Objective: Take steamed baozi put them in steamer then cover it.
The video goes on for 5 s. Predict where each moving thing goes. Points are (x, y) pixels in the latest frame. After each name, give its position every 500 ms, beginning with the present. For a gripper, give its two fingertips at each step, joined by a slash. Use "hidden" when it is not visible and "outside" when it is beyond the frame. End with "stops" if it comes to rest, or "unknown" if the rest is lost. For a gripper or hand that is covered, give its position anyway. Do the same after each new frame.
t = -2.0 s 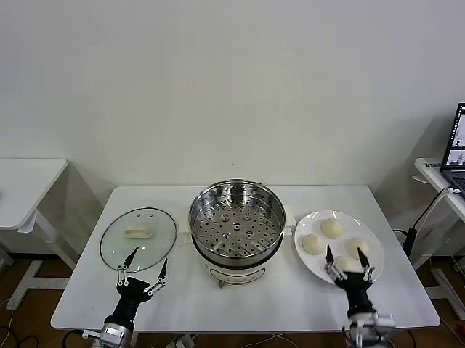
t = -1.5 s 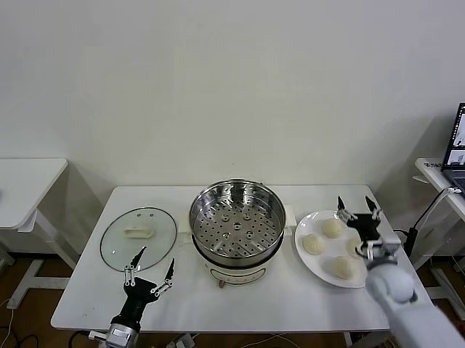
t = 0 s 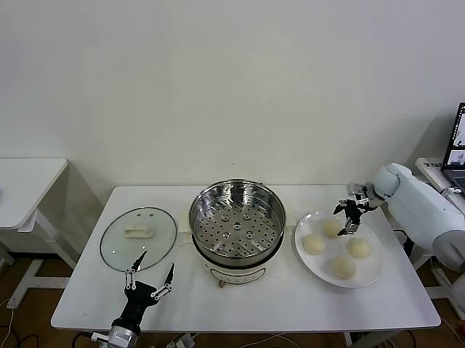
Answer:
white baozi: (333, 228) (333, 227) (331, 214) (296, 184) (256, 189) (239, 203) (236, 206) stops
robot's right gripper: (338, 215)/(342, 236) (335, 218)/(339, 236) (329, 196)/(337, 214) (282, 171)/(299, 185) (243, 188)/(263, 194) (232, 200)/(251, 204) (230, 198)/(255, 204) (274, 172)/(295, 190) (313, 199)/(325, 222) (316, 224)/(324, 246) (314, 232)/(320, 254)

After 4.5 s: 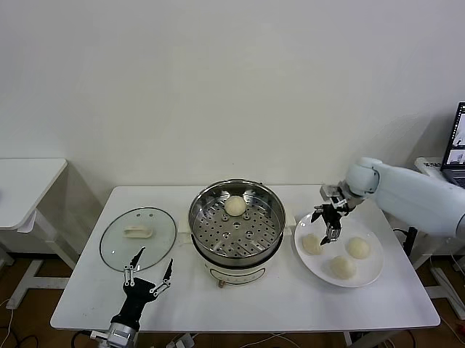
white baozi: (313, 244) (313, 244) (314, 237) (311, 214) (273, 217) (235, 220) (213, 228) stops
robot's right gripper: (316, 224)/(324, 246) (314, 232)/(320, 254) (319, 227)/(325, 245) (309, 191)/(318, 209) (263, 184)/(273, 203) (225, 208)/(234, 226) (213, 219)/(221, 238) (218, 207)/(229, 231) (285, 185)/(298, 211) (341, 221)/(353, 247) (348, 246)/(359, 272)

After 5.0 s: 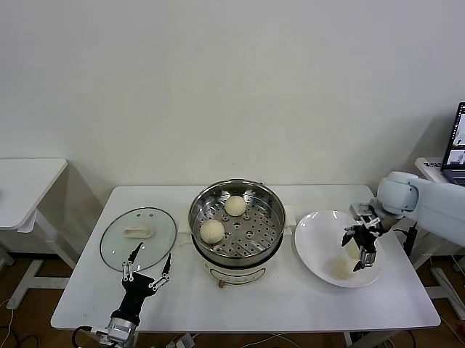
white baozi: (343, 268) (343, 268) (342, 264) (326, 230) (285, 212) (259, 226) (246, 244) stops
robot's right gripper: (348, 246)/(359, 272) (345, 252)/(355, 277) (345, 255)/(352, 275) (328, 214)/(338, 233) (275, 202)/(295, 216) (245, 225)/(268, 228) (238, 243)/(262, 241) (234, 238)/(264, 235) (264, 185)/(290, 201) (339, 187)/(353, 210) (359, 220)/(369, 244)

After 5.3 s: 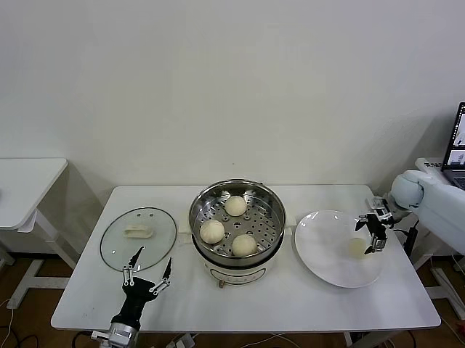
white baozi: (358, 248) (358, 248) (357, 239) (327, 203) (304, 202) (285, 211) (266, 220) stops
robot's left gripper: (141, 247)/(171, 258) (141, 247)/(171, 258) (142, 245)/(171, 256) (144, 240)/(173, 252) (145, 241)/(174, 252) (141, 240)/(172, 251) (141, 240)/(171, 251) (142, 240)/(172, 251) (139, 234)/(170, 245) (140, 227)/(171, 238) (133, 223)/(163, 235)
robot's right gripper: (361, 230)/(370, 254) (361, 237)/(368, 258) (361, 231)/(366, 249) (329, 189)/(337, 206) (279, 188)/(288, 205) (266, 204)/(276, 220) (268, 209)/(278, 225) (264, 204)/(276, 226) (234, 159)/(235, 186) (290, 100)/(265, 120) (347, 160)/(318, 164)

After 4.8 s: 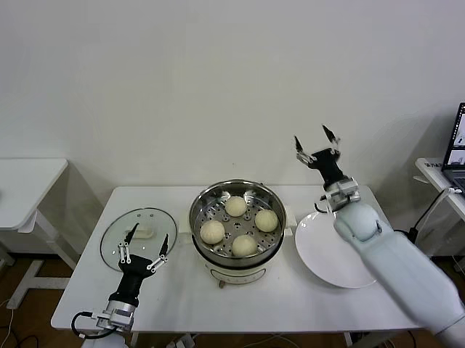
glass lid with white handle: (138, 239) (138, 239) (138, 239) (138, 239) (138, 239) (138, 239) (138, 240) (139, 227) (142, 205) (185, 204) (225, 212)
robot's left gripper: (137, 224)/(168, 235) (126, 227)/(149, 241) (130, 227)/(140, 242) (132, 218)/(137, 234) (134, 211)/(138, 226) (137, 209)/(139, 222) (140, 217)/(141, 220) (130, 208)/(132, 211) (128, 181)/(130, 183) (179, 172)/(181, 175) (221, 180)/(222, 183)
robot's right gripper: (331, 130)/(302, 139) (358, 198)/(329, 198) (367, 230)/(337, 228) (369, 242)/(339, 239) (369, 245)/(339, 242) (369, 245)/(339, 241) (366, 241)/(336, 238) (362, 239)/(332, 236) (358, 233)/(329, 231) stops

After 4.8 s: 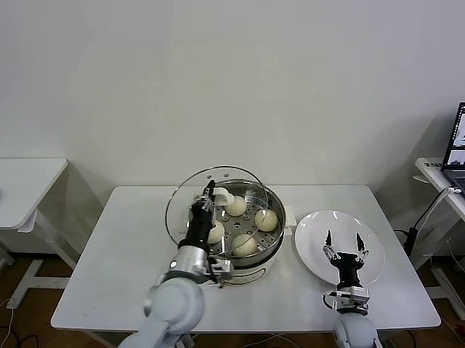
glass lid with white handle: (217, 211) (237, 215) stops
robot's left gripper: (210, 179)/(212, 182) (234, 184)/(235, 187) (240, 188)/(240, 191) (241, 188)/(241, 190) (243, 189)/(242, 192) (242, 190)/(241, 193) (241, 187)/(241, 197) (236, 190)/(237, 208) (202, 172)/(218, 195) (152, 175)/(179, 189) (136, 192)/(165, 201)

